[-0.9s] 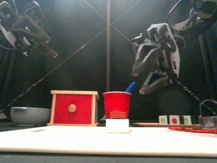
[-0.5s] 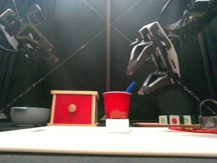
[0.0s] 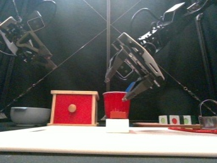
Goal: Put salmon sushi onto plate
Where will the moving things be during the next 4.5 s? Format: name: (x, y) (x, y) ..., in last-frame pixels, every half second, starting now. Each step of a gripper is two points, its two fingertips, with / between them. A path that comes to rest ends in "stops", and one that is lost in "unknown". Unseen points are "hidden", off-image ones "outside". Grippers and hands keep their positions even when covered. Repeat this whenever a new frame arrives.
toy salmon sushi: (118, 123) (118, 123) (118, 123) (119, 123) (122, 123) (126, 120) (126, 119) (154, 98) (156, 108) (156, 116)
robot's left gripper: (54, 64)/(48, 53) (55, 66)/(49, 55) (53, 68)/(48, 58) (54, 68)/(50, 58) (55, 68)/(50, 59) (55, 68)/(50, 59) (55, 68)/(50, 59) (55, 69)/(50, 60) (54, 70)/(50, 62) (54, 71)/(50, 63)
robot's right gripper: (111, 74)/(130, 93) (139, 83)/(158, 89) (111, 86)/(135, 96) (103, 101)/(129, 108) (110, 104)/(135, 109) (113, 106)/(137, 109) (113, 102)/(132, 105) (144, 91)/(157, 91) (145, 101)/(159, 101) (143, 97)/(161, 99)

